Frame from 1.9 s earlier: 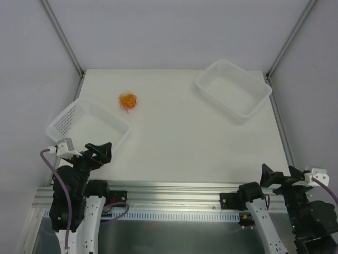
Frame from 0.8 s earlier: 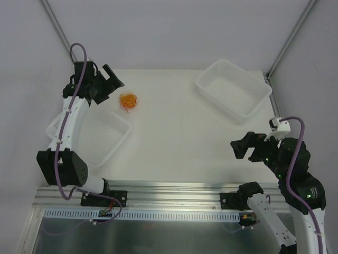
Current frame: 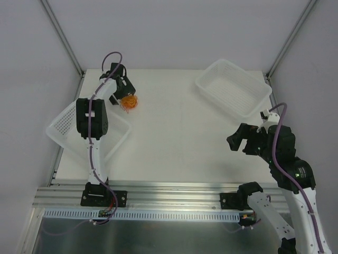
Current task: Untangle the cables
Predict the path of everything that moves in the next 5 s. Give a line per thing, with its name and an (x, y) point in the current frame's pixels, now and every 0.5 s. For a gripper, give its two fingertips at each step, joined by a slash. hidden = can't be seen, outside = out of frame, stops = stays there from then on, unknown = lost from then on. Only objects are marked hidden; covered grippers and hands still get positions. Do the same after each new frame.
orange and yellow cable tangle: (129, 102) (139, 107) (169, 121) (184, 151) (183, 151) (183, 151) (183, 151) (181, 150) (184, 147) (187, 144) (181, 151)
thin yellow cable: (129, 102) (139, 107) (169, 121) (184, 151) (183, 151) (183, 151) (183, 151) (181, 150) (184, 147) (187, 144) (181, 151)
thin red-orange cable: (128, 103) (138, 108) (168, 122) (182, 152) (181, 152) (181, 152) (181, 152) (180, 152) (182, 149) (186, 145) (179, 152)
robot's left gripper: (119, 104)/(133, 95) (135, 102)/(137, 102) (176, 114)/(178, 114) (181, 147)/(190, 148) (164, 144)/(181, 145) (164, 149)/(180, 148) (169, 149)/(184, 148) (172, 150)/(181, 149) (177, 147)/(179, 147) (182, 140)/(183, 140) (175, 148)/(177, 148)
robot's right gripper: (228, 138)/(247, 140) (225, 138)/(244, 139) (220, 148)/(236, 147) (214, 157)/(229, 155) (201, 152)/(216, 151) (193, 143)/(202, 141) (188, 138)/(195, 137) (191, 142)/(191, 142) (197, 135)/(197, 135) (211, 123)/(211, 123) (202, 130)/(211, 129)

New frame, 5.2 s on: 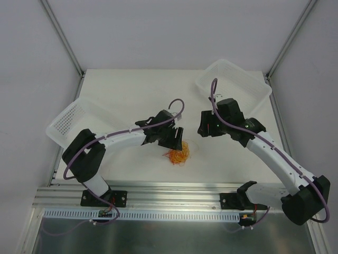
orange and yellow cable tangle: (178, 153) (179, 152) (179, 152) (179, 152) (180, 152) (180, 150) (168, 147) (148, 146) (162, 153) (179, 161) (182, 163)
thin yellow cable: (178, 153) (179, 152) (179, 152) (179, 152) (180, 152) (180, 150) (168, 147) (148, 146) (162, 153) (179, 161) (182, 163)
thin red-orange cable: (177, 155) (177, 154) (177, 154) (178, 154) (178, 154) (178, 152) (167, 149) (149, 147) (164, 153) (180, 162) (183, 163)
robot's left gripper: (172, 146)/(182, 149) (164, 144)/(174, 152) (169, 148)/(174, 155) (173, 151)/(173, 152) (175, 151)/(175, 152) (175, 145)/(176, 145) (158, 136)/(158, 136) (150, 134)/(150, 134) (176, 135)/(176, 135) (173, 150)/(173, 150) (172, 149)/(173, 149)
robot's right gripper: (199, 131)/(209, 130) (195, 139)/(205, 137) (193, 142)/(203, 140) (188, 149)/(197, 148) (181, 151)/(189, 149) (183, 155)/(187, 155) (196, 149)/(197, 149) (208, 142)/(213, 142) (193, 142)/(202, 142) (192, 144)/(202, 143) (181, 155)/(192, 151)

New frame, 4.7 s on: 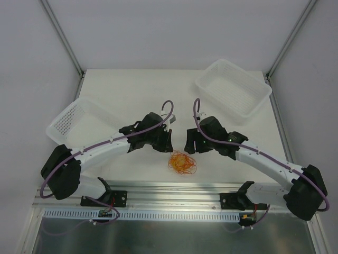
orange and yellow cable tangle: (182, 163) (182, 163) (199, 147) (218, 131) (198, 153) (188, 163) (189, 163) (189, 163) (191, 159) (200, 145) (202, 139)
thin yellow cable: (182, 163) (182, 163) (199, 147) (218, 131) (197, 152) (186, 161) (186, 161) (186, 161) (186, 155) (184, 131) (183, 125)
thin red-orange cable: (183, 164) (183, 163) (196, 148) (214, 134) (194, 158) (182, 169) (183, 169) (183, 169) (186, 166) (200, 155) (206, 150)
robot's left gripper: (173, 150)/(173, 150) (171, 146)/(172, 146) (149, 119)/(149, 119) (143, 121)/(144, 121) (160, 132)/(170, 136) (166, 145)/(178, 150) (171, 144)/(182, 145) (177, 146)/(177, 146) (173, 133)/(173, 133) (147, 97)/(147, 97) (132, 101)/(133, 101)
robot's right gripper: (185, 149)/(196, 147) (184, 157)/(189, 155) (208, 142)/(208, 142) (226, 125)/(226, 125) (195, 147)/(204, 146) (198, 145)/(207, 144) (193, 153)/(202, 151) (186, 158)/(196, 156) (191, 157)/(192, 157) (220, 145)/(220, 145) (234, 140)/(234, 140)

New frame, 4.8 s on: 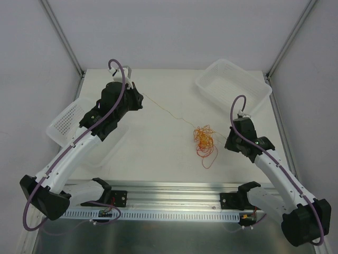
orange and yellow cable tangle: (204, 139) (200, 139) (196, 140) (191, 140) (191, 140) (191, 140) (190, 140) (194, 138) (208, 135) (218, 132) (219, 134)
thin yellow cable: (183, 121) (183, 129) (181, 138) (177, 148) (176, 147) (176, 147) (177, 145) (176, 138) (174, 125) (169, 114) (160, 109)
thin red-orange cable: (206, 151) (206, 149) (204, 148) (198, 147) (198, 147) (198, 147) (198, 147) (203, 146) (216, 145) (227, 145) (229, 147)
robot's left gripper: (141, 96)/(142, 96) (122, 99)/(123, 99) (160, 124)/(160, 125) (142, 150)/(154, 153) (162, 140)/(174, 143) (173, 147)/(177, 148) (176, 147)/(176, 148) (173, 142)/(173, 142) (150, 125)/(151, 125) (133, 95)/(134, 95) (106, 83)/(107, 83)
robot's right gripper: (227, 144)/(227, 144) (237, 138)/(237, 138) (221, 141)/(229, 143) (206, 139)/(218, 139) (201, 140)/(214, 139) (196, 141)/(208, 140) (187, 140)/(199, 140) (189, 144)/(193, 144) (214, 141)/(214, 141) (224, 140)/(224, 140) (225, 144)/(225, 144)

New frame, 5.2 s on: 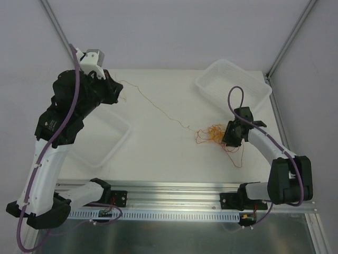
orange and yellow cable tangle: (219, 135) (220, 137) (222, 139) (223, 139) (219, 138) (213, 136) (211, 137) (218, 141) (222, 142) (223, 140) (221, 138)
thin yellow cable: (160, 110) (164, 126) (167, 142) (167, 152) (171, 157) (174, 157) (174, 156) (173, 151) (168, 146) (161, 114) (130, 83)
thin red-orange cable: (229, 148) (230, 148) (231, 148) (231, 148) (227, 146) (219, 145) (217, 147) (222, 150) stops
robot's left gripper: (122, 85)/(123, 85) (148, 116)/(148, 116) (146, 129)/(146, 129) (143, 146)/(145, 146) (151, 132)/(166, 135) (180, 139)/(191, 142) (193, 141)/(195, 141) (181, 146)/(181, 147) (168, 142)/(168, 142) (165, 88)/(165, 88) (126, 40)/(127, 40)
robot's right gripper: (222, 143)/(226, 144) (210, 126)/(223, 128) (205, 134)/(218, 135) (214, 136)/(214, 136) (213, 130)/(213, 130) (210, 128)/(210, 128) (207, 126)/(207, 126) (226, 133)/(226, 133) (221, 133)/(227, 136) (215, 128)/(233, 131) (217, 128)/(236, 130)

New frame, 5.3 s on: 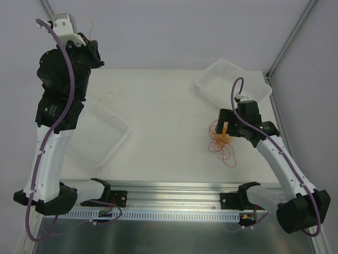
orange and yellow cable tangle: (221, 138) (221, 138) (221, 138) (221, 138) (218, 138) (209, 140) (207, 139) (206, 138) (206, 138) (208, 138) (214, 137)
thin yellow cable: (100, 85) (91, 123) (97, 131) (98, 133) stops
thin red-orange cable: (223, 150) (223, 150) (223, 150) (223, 150) (217, 151) (202, 154) (195, 150) (195, 149) (195, 149) (191, 141) (170, 117)
robot's left gripper: (94, 40)/(95, 40) (82, 74)/(83, 74) (79, 96)/(95, 90) (83, 97)/(104, 91) (126, 120)/(143, 123) (141, 129)/(157, 134) (158, 131)/(174, 135) (173, 135)/(189, 139) (183, 143)/(191, 145) (177, 135)/(177, 135) (137, 94)/(137, 94)
robot's right gripper: (216, 129)/(235, 131) (215, 130)/(233, 133) (213, 131)/(231, 133) (214, 132)/(232, 135) (213, 139)/(229, 142) (181, 146)/(193, 145) (206, 131)/(215, 131) (207, 136)/(213, 137) (205, 138)/(211, 138) (209, 144)/(213, 145) (216, 145)/(216, 145)

